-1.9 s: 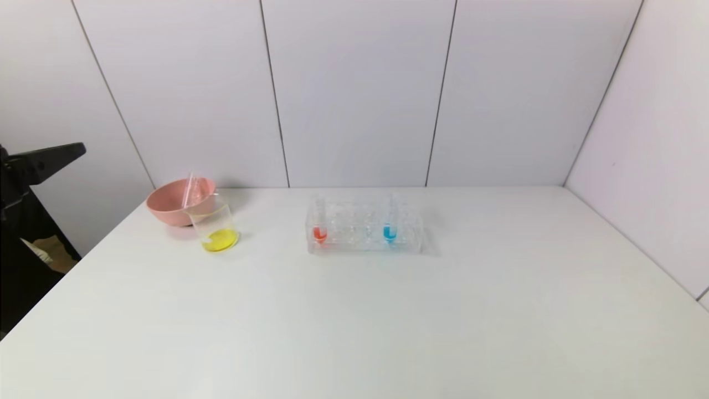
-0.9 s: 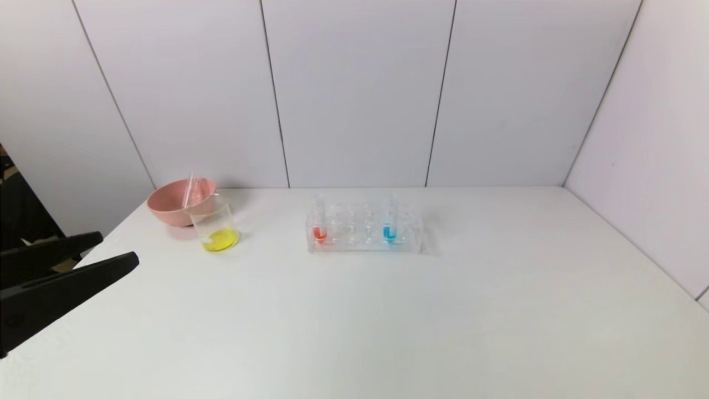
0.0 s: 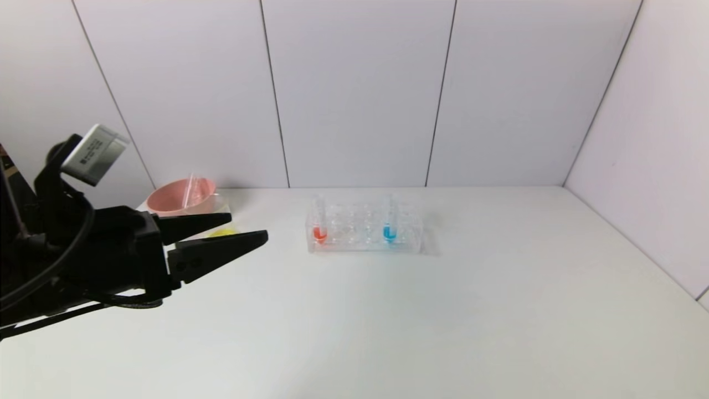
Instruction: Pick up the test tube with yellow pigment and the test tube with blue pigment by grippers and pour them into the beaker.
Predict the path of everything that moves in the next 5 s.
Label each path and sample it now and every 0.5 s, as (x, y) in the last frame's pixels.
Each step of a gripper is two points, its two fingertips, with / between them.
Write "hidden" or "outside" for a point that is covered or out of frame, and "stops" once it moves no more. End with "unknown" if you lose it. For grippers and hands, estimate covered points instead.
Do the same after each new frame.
robot's left gripper: (213, 220)/(241, 237) (271, 226)/(309, 243) (306, 217)/(357, 232) (341, 220)/(394, 234) (359, 212)/(410, 224) (361, 206)/(406, 213) (364, 199)/(408, 204) (366, 202)/(409, 207) (366, 204)/(407, 209) (379, 207)/(394, 209) (381, 206)/(390, 207)

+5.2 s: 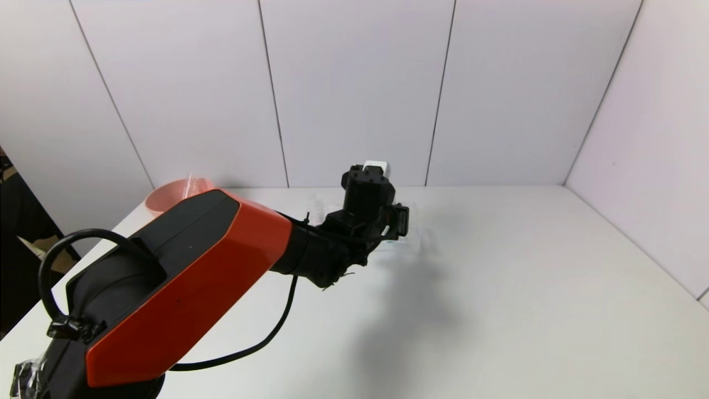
test tube with blue pigment: hidden hidden hidden (359, 150) (323, 141) (255, 126) (185, 130) (151, 135) (131, 140) (111, 145) (134, 151)
robot's left gripper: (381, 202)/(391, 203) (384, 190)/(395, 192) (386, 183)/(397, 185) (378, 162)/(390, 163) (331, 124)/(344, 125) (252, 115)/(265, 116) (184, 122)/(198, 122) (128, 126)/(142, 125) (114, 143)/(128, 141) (107, 139)/(121, 138) (131, 145)/(142, 145)

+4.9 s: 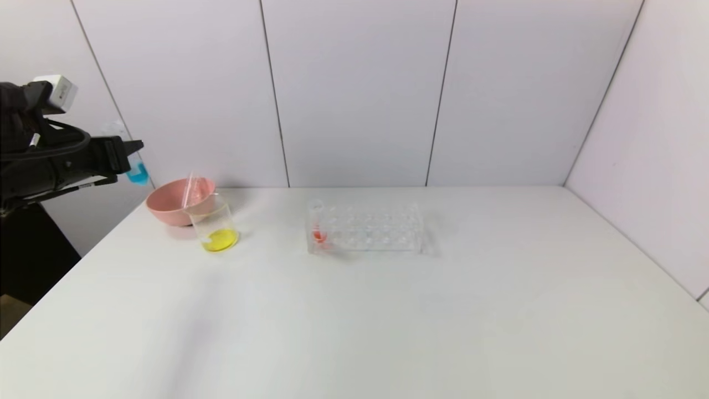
test tube with blue pigment: (127, 153) (151, 145) (138, 149) (137, 162) (139, 172) (145, 178) (151, 185) (155, 186) (158, 189) (163, 193) (167, 195)
robot's left gripper: (123, 146)/(135, 145) (152, 137)/(162, 139) (146, 142)/(153, 148) (142, 154)/(145, 163) (148, 167)/(149, 177) (154, 176)/(155, 186) (161, 180)/(161, 190) (161, 181)/(161, 191) (165, 185)/(164, 195) (167, 189)/(166, 200) (168, 192)/(168, 202)

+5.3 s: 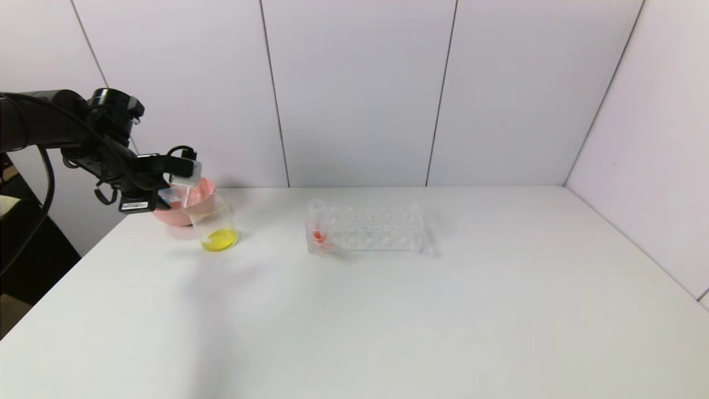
test tube with blue pigment: (168, 196) (173, 199) (172, 201) (171, 199) (171, 196) (173, 195) (173, 195) (174, 194) (175, 193) (176, 192) (158, 183)
robot's left gripper: (170, 194)/(169, 204) (174, 197)/(172, 207) (171, 199)/(169, 209) (170, 196)/(168, 207) (167, 192)/(165, 202) (167, 192)/(165, 202) (167, 191)/(164, 202) (167, 190)/(165, 200) (165, 189)/(163, 199) (168, 188)/(165, 198) (156, 177)/(157, 188)

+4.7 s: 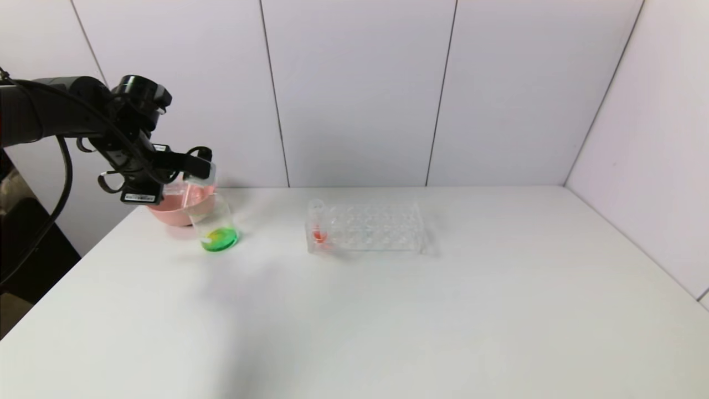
test tube with blue pigment: (173, 190) (147, 176) (156, 149) (159, 173) (164, 181) (181, 191) (192, 196) stops
robot's left gripper: (165, 185)/(163, 196) (155, 169)/(161, 178) (158, 141)/(169, 142) (161, 165)/(171, 165) (163, 170)/(174, 171) (155, 172)/(184, 173) (143, 159)/(185, 161) (109, 84)/(158, 89) outside outside outside

